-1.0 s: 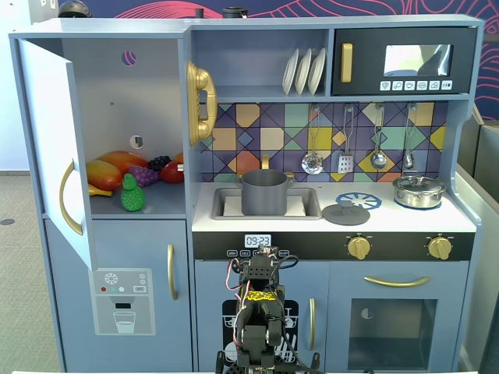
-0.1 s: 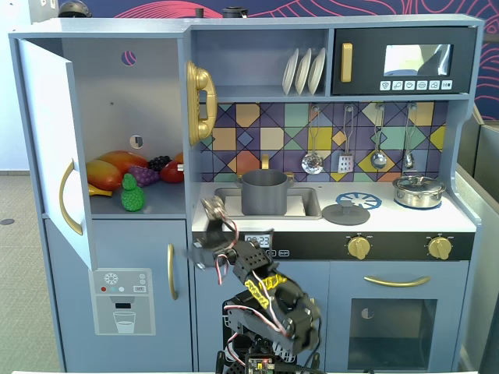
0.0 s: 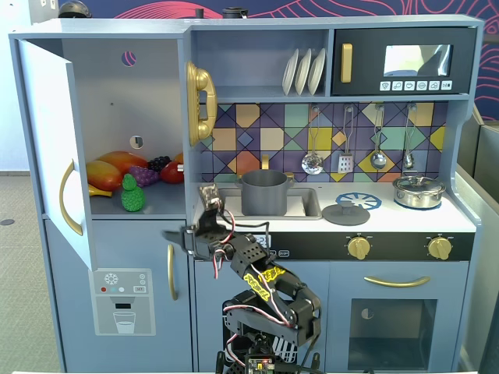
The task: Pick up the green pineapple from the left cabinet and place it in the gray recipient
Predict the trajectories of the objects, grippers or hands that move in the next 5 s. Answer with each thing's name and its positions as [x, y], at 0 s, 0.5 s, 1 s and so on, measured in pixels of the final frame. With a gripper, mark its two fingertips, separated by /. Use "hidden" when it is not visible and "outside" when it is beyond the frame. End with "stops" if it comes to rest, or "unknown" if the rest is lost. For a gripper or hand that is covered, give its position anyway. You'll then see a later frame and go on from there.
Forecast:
green toy pineapple: [133, 194] [133, 194] [133, 194] [133, 194] [132, 194] [132, 193] [129, 191] [127, 189] [165, 177] [221, 150] hidden
black robot gripper: [161, 233]/[165, 232] [134, 217]/[139, 215] [125, 212]/[136, 207] [116, 210]/[145, 199] [112, 207]/[146, 195] [109, 203]/[142, 193] [112, 196]/[138, 190] [112, 197]/[136, 190] [150, 186]/[175, 178] [207, 156]/[230, 152] [234, 153]/[256, 151]

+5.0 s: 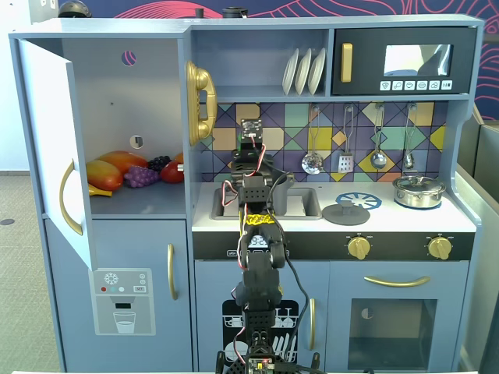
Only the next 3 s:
black robot gripper: [234, 153]/[256, 151] [239, 163]/[257, 162] [245, 174]/[258, 173] [250, 185]/[260, 184] [257, 263]/[263, 262] [259, 284]/[264, 284] [260, 285]/[264, 285]

